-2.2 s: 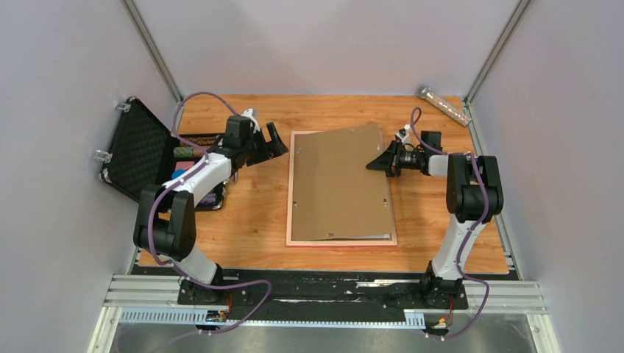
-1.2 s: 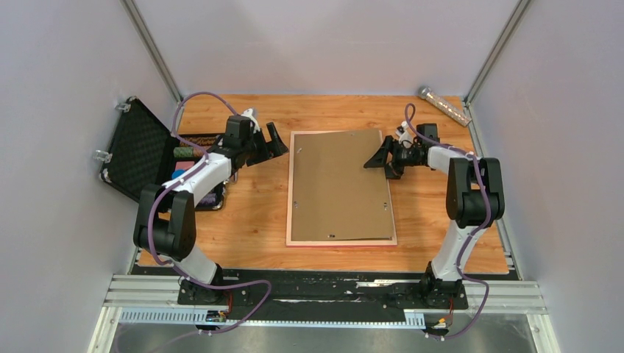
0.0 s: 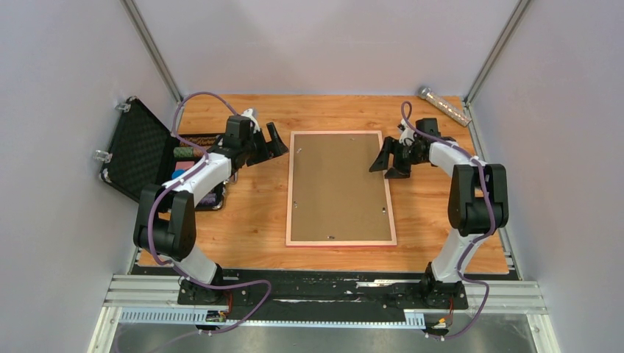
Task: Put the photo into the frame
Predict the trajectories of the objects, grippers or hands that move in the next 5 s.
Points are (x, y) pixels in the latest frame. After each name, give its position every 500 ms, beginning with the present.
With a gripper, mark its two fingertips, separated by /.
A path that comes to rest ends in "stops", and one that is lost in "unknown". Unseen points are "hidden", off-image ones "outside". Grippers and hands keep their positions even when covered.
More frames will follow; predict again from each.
robot's left gripper: (266, 157)/(287, 149) (266, 157)/(287, 149) (265, 150)/(287, 144) (262, 160)/(285, 158) (279, 162)/(300, 166) (282, 166)/(300, 168) (282, 168)/(300, 170) (281, 167)/(300, 169) (284, 149)/(302, 153) stops
robot's right gripper: (370, 170)/(384, 176) (371, 165)/(385, 169) (381, 152)/(398, 152) (391, 149)/(419, 146) (387, 151)/(413, 148) (381, 157)/(399, 156) (383, 170)/(391, 169) (383, 171)/(385, 171) stops

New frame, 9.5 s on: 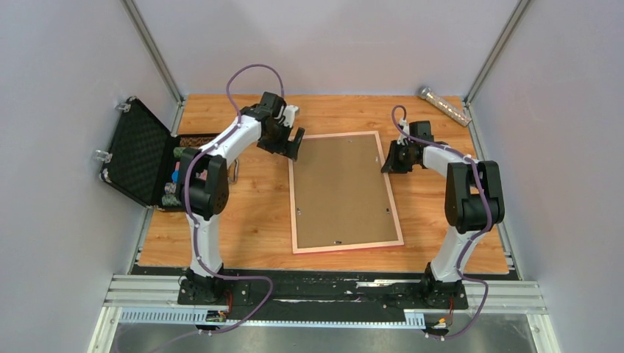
robot's left gripper: (275, 152)/(297, 160) (275, 169)/(296, 177) (282, 186)/(301, 195) (286, 177)/(305, 186) (291, 179)/(309, 186) (292, 187)/(308, 194) (294, 187)/(308, 194) (295, 185)/(309, 192) (295, 186)/(308, 193) stops
robot's right gripper: (383, 171)/(385, 171) (384, 170)/(386, 170) (385, 168)/(387, 169) (394, 168)/(396, 169) stops

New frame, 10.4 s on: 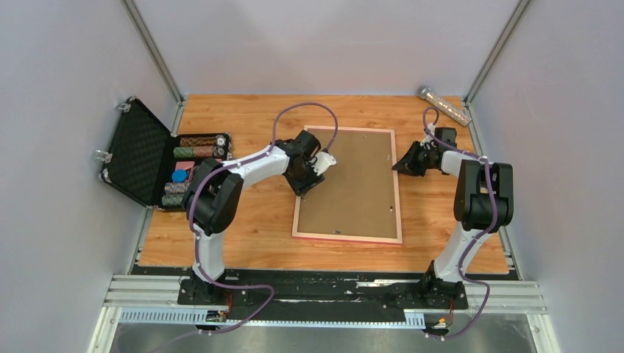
robot's left gripper: (298, 187)/(304, 197) (296, 180)/(305, 197) (290, 165)/(306, 179) (292, 152)/(310, 161) (291, 149)/(309, 155) (291, 151)/(309, 155) (290, 146)/(306, 148) (292, 143)/(308, 144) (293, 143)/(307, 143) (297, 144)/(308, 145) (299, 144)/(309, 146)

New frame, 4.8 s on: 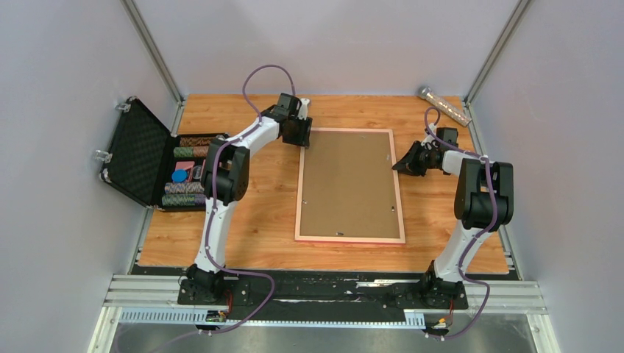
robot's left gripper: (299, 144)/(309, 146) (298, 144)/(308, 146) (296, 144)/(307, 145) (298, 146)/(305, 147) (298, 147)/(303, 147) (292, 148)/(306, 147) (284, 159)/(301, 157) (297, 172)/(309, 172) stops

